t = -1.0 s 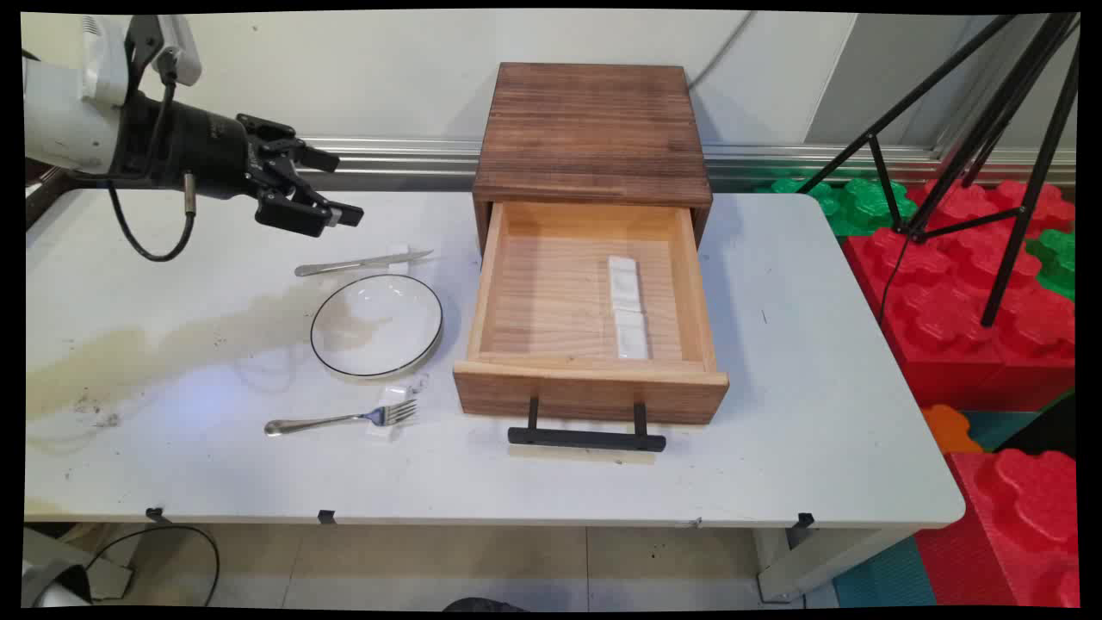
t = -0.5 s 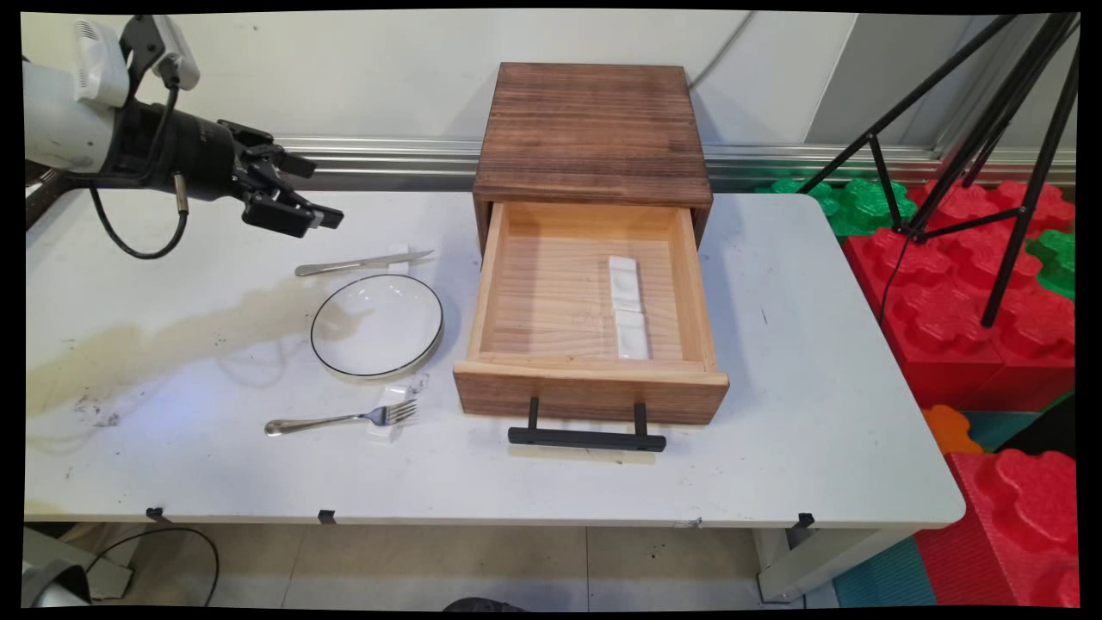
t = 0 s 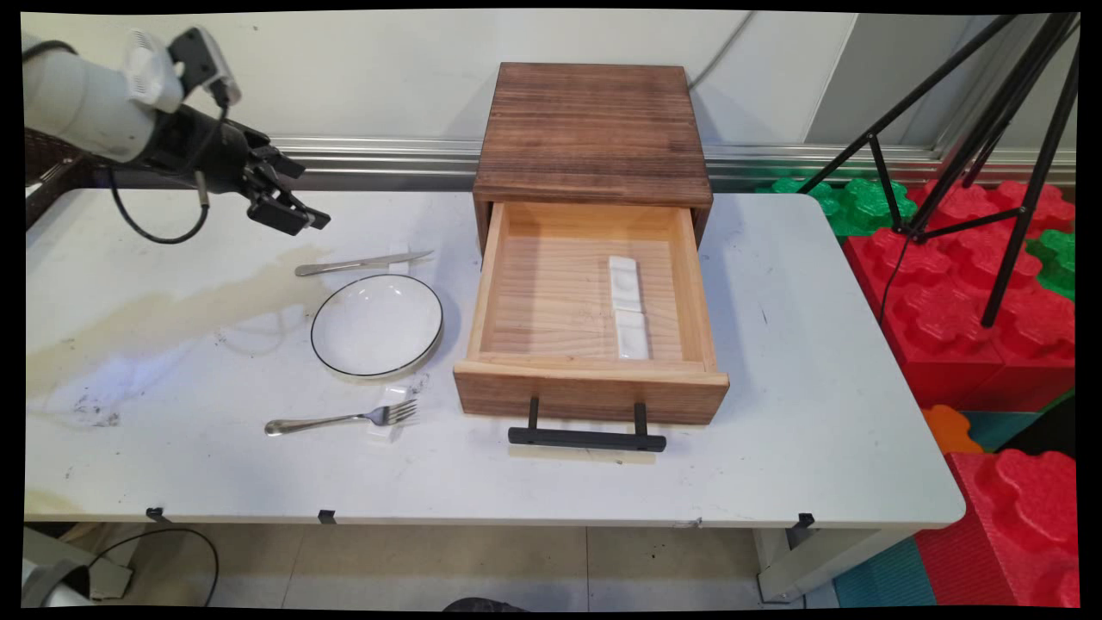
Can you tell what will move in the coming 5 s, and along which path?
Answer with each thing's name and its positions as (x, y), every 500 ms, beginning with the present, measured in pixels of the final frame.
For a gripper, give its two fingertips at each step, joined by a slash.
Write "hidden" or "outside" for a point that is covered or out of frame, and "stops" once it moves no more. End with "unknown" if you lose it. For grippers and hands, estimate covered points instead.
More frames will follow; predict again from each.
silver table knife: (363, 263) (363, 263) (363, 263) (363, 263) (363, 263) (363, 261) (355, 255) (351, 226) (348, 198) (388, 186) (444, 189)
black two-finger gripper: (327, 220)/(303, 171) (340, 236)/(323, 186) (353, 251)/(343, 201) (359, 266)/(354, 219) (367, 272)/(363, 227) (373, 266)/(375, 250) (365, 258)/(369, 250) (362, 231)/(366, 221) (360, 203)/(363, 193) (398, 192)/(401, 181) (453, 198)/(458, 188)

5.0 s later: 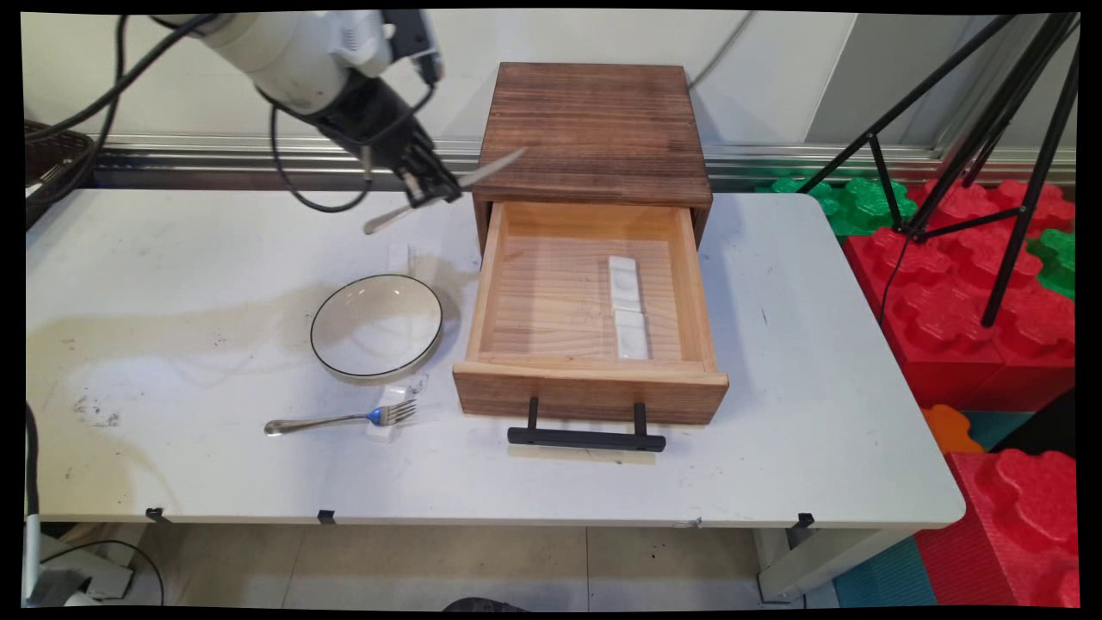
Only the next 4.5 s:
silver table knife: (444, 189) (504, 201) (563, 209) (607, 229) (613, 251) (609, 265) (601, 272) (592, 279) (589, 286) (587, 289)
black two-finger gripper: (453, 198)/(458, 188) (509, 210)/(514, 200) (564, 221)/(568, 211) (607, 241)/(608, 229) (614, 263)/(615, 251) (611, 277)/(611, 265) (601, 284)/(601, 272) (592, 290)/(594, 278) (593, 301)/(592, 275) (596, 308)/(592, 269)

